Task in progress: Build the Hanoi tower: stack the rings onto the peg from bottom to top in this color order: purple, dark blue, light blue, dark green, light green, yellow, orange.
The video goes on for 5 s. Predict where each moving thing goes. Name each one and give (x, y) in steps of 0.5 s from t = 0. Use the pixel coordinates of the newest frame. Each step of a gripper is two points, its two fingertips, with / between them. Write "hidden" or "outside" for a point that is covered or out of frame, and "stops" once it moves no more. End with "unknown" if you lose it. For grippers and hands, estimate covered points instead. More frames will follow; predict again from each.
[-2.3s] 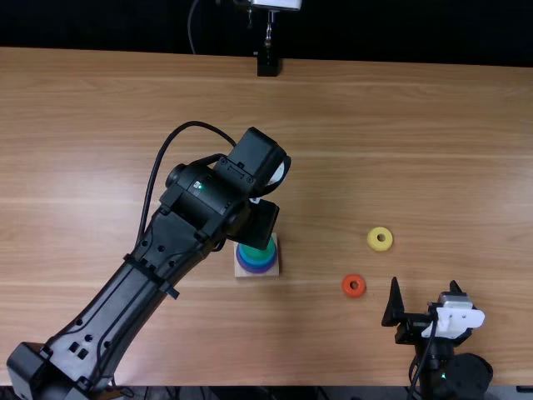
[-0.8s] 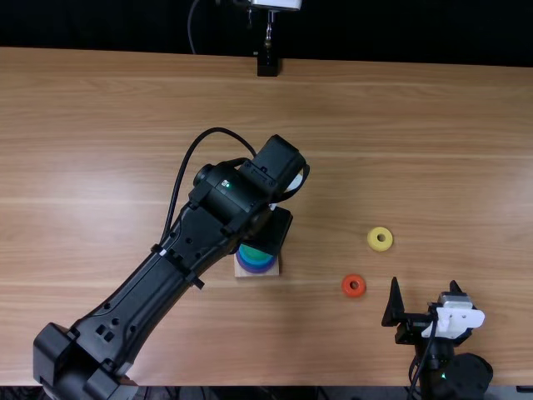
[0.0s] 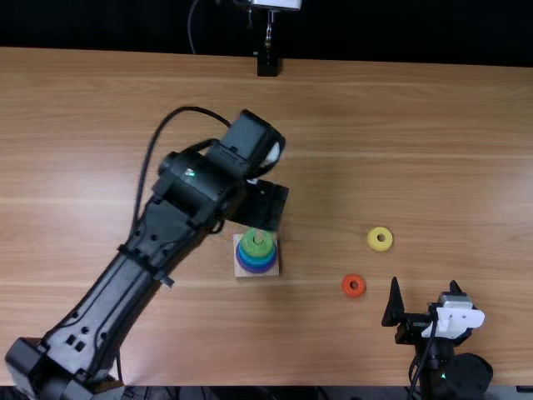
robot's left gripper: (220, 192)/(272, 205) (115, 165)/(175, 161) (70, 237)/(126, 228) (86, 277)/(137, 271) (91, 274)/(145, 277) (90, 279)/(145, 283) stops
robot's right gripper: (394, 279)/(449, 281) (394, 279)/(449, 281) (394, 279)/(449, 281) (394, 279)/(449, 281) (394, 279)/(449, 281) (394, 279)/(449, 281) (394, 279)/(449, 281) (394, 279)/(449, 281) (394, 279)/(449, 281) (410, 269)/(472, 271) (440, 219)/(511, 221)

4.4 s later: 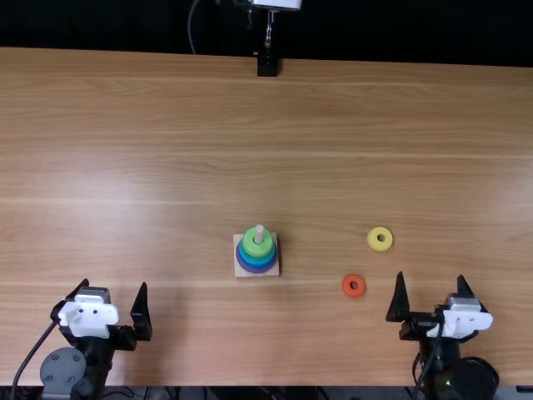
robot's right gripper: (401, 271)/(459, 274) (440, 235)/(511, 238) (390, 220)/(448, 215) (371, 228)/(423, 224) (364, 231)/(412, 227) (359, 234)/(405, 231) (356, 231)/(402, 229) (356, 231)/(402, 229) (355, 235)/(400, 232) (358, 237)/(396, 235) (366, 230)/(390, 229)

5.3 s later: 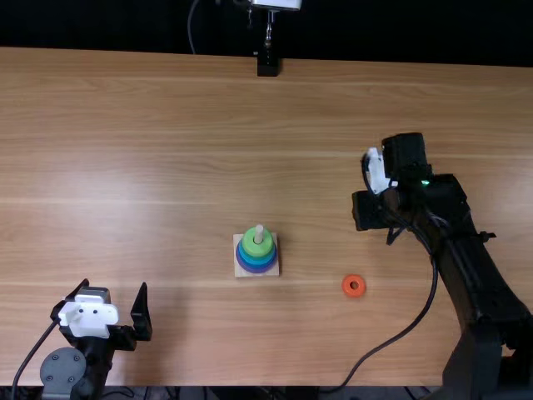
robot's right gripper: (352, 211)/(377, 207) (307, 220)/(332, 208) (275, 222)/(300, 204) (262, 229)/(286, 210) (257, 230)/(281, 211) (249, 231)/(272, 211) (245, 233)/(268, 213) (245, 234)/(267, 214) (244, 236)/(266, 216) (238, 240)/(270, 211) (227, 183)/(276, 170)

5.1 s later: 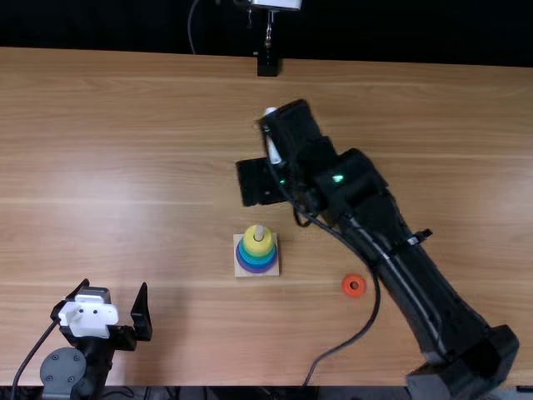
robot's right gripper: (240, 178)/(290, 168) (310, 201)/(361, 183) (331, 267)/(378, 250) (331, 289)/(376, 272) (330, 286)/(375, 269) (329, 290)/(374, 275) (328, 292)/(372, 279) (340, 288)/(361, 282) (340, 281)/(359, 275) (333, 270)/(354, 262) (306, 243)/(328, 231)

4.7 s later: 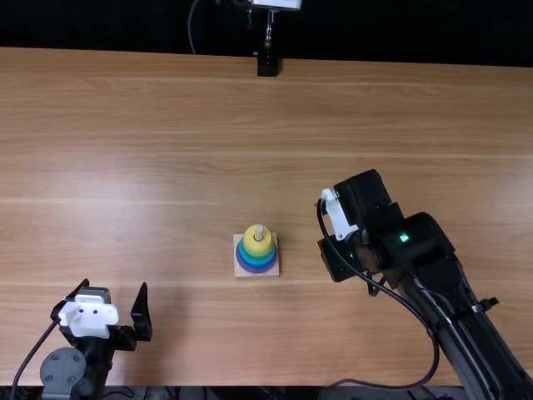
robot's right gripper: (322, 255)/(343, 245) (294, 240)/(315, 227) (268, 222)/(289, 208) (256, 225)/(267, 216) (256, 221)/(264, 215) (266, 211)/(295, 193) (298, 179)/(341, 163) (322, 165)/(370, 155) (331, 173)/(378, 166) (330, 183)/(375, 177) (329, 190)/(373, 183)

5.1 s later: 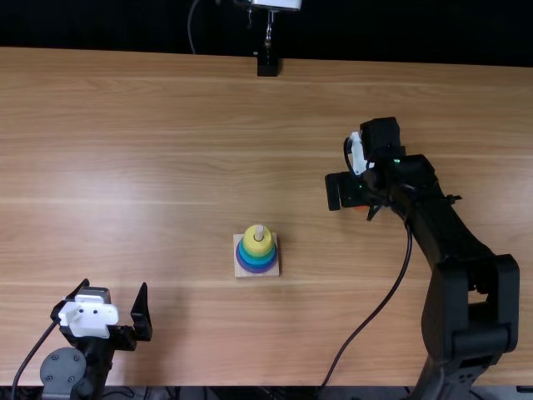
robot's right gripper: (329, 192)/(373, 186) (328, 197)/(373, 190) (328, 198)/(372, 192) (335, 202)/(366, 197) (334, 201)/(365, 197) (330, 198)/(369, 193) (333, 198)/(365, 193) (339, 198)/(359, 195) (338, 201)/(359, 197) (299, 213)/(320, 202) (278, 215)/(300, 201)

